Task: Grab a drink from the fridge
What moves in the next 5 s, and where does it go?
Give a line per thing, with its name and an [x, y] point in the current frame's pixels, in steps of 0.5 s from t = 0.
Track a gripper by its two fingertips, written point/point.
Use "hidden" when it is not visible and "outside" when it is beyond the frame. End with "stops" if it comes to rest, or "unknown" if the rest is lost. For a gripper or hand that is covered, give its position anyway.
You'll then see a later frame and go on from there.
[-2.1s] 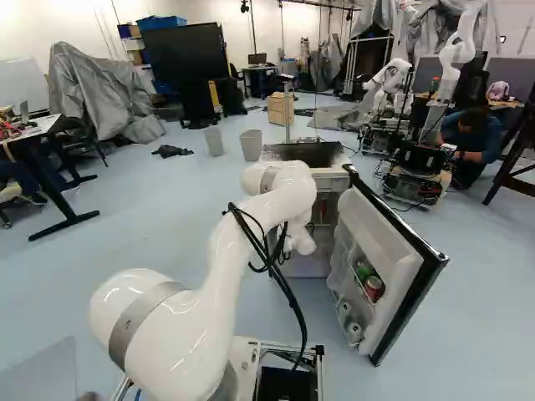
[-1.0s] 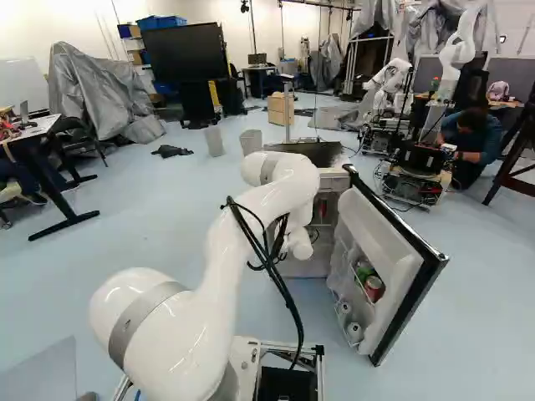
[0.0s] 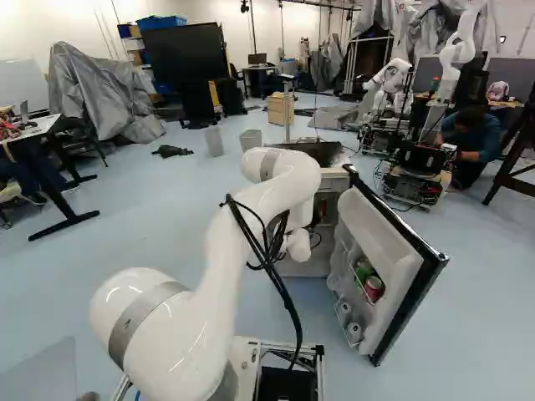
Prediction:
robot gripper: [297, 211]/[323, 216] [301, 211]/[326, 216] [305, 210]/[330, 216] [307, 210]/[332, 215] [309, 209]/[334, 214] [309, 208]/[334, 213] [310, 206]/[334, 211] [310, 205]/[333, 210] [313, 205]/[331, 209] stops

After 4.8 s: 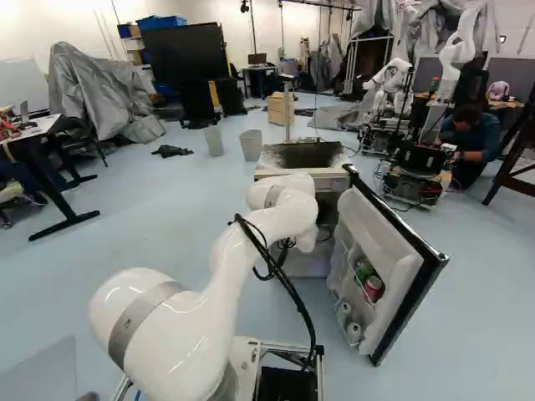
red soda can: [322, 207] [322, 206] [321, 206] [319, 207] [318, 207] [313, 208] [306, 209] [297, 209] [288, 208] [283, 204] [281, 196]
robot gripper: [316, 206]/[328, 209] [316, 205]/[328, 208] [315, 205]/[327, 209] [313, 205]/[326, 209] [311, 205]/[325, 210] [306, 206]/[320, 211] [299, 207]/[314, 211] [290, 207]/[305, 211] [280, 205]/[297, 210] [275, 201]/[293, 206] [273, 194]/[292, 198]

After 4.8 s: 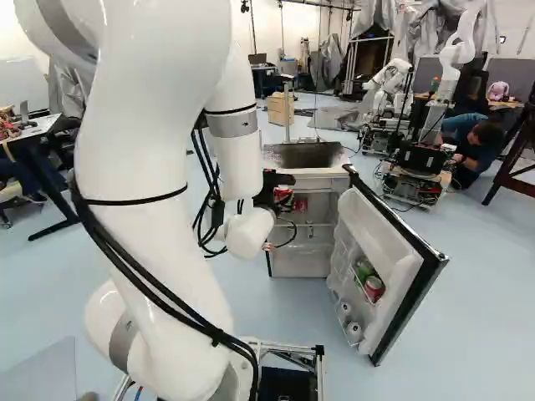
red soda can: [282, 200] [281, 190] [282, 180] [287, 174] [292, 170] [298, 166] [306, 162] [310, 158] stops
robot gripper: [273, 198]/[292, 202] [273, 188]/[292, 192] [274, 177]/[292, 182] [279, 172]/[297, 176] [284, 167]/[302, 172] [290, 163]/[308, 167] [298, 159]/[316, 163] [302, 155]/[319, 159] [302, 153]/[321, 158] [300, 152]/[323, 158] [297, 150]/[330, 159]

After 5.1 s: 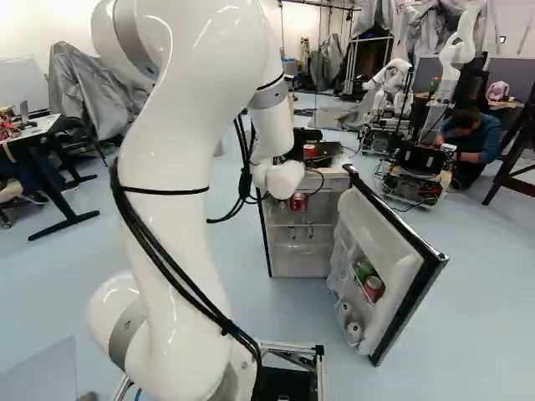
robot gripper: [296, 150]/[332, 160] [299, 150]/[336, 161] [306, 151]/[345, 164] [318, 152]/[361, 170] [334, 154]/[377, 177] [350, 156]/[390, 185] [366, 159]/[402, 194] [376, 163]/[410, 201] [383, 166]/[416, 206] [390, 170]/[421, 212] [389, 175]/[418, 215]

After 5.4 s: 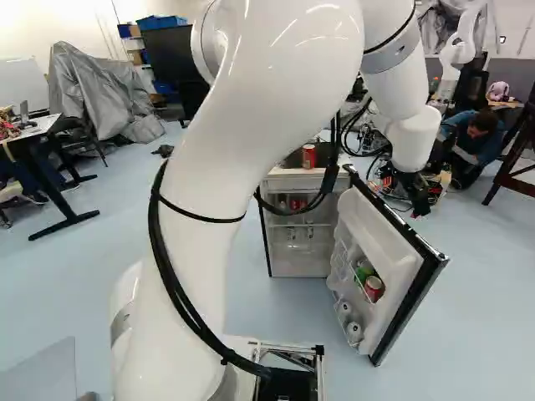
black mini fridge door with white shelves: [383, 267] [383, 267] [369, 270] [347, 270] [329, 265] [321, 258] [315, 253] [309, 247] [304, 242] [305, 235] [306, 229]
robot gripper: [385, 179]/[414, 217] [374, 182]/[403, 223] [367, 186]/[392, 226] [361, 193]/[385, 228] [354, 196]/[377, 229] [347, 197]/[369, 229] [339, 198]/[361, 228] [331, 198]/[353, 228] [324, 201]/[347, 229] [322, 214]/[354, 236] [320, 227]/[361, 243]

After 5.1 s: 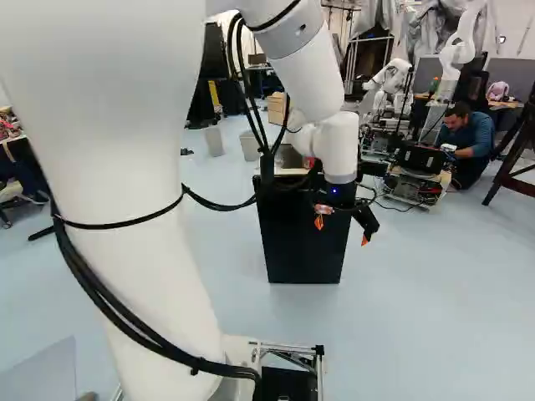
robot gripper: [319, 230]/[363, 245] [313, 225]/[356, 234] [306, 220]/[349, 223] [298, 210]/[338, 211] [292, 202]/[330, 203] [282, 196]/[319, 198] [278, 194]/[315, 196] [273, 192]/[312, 194] stops

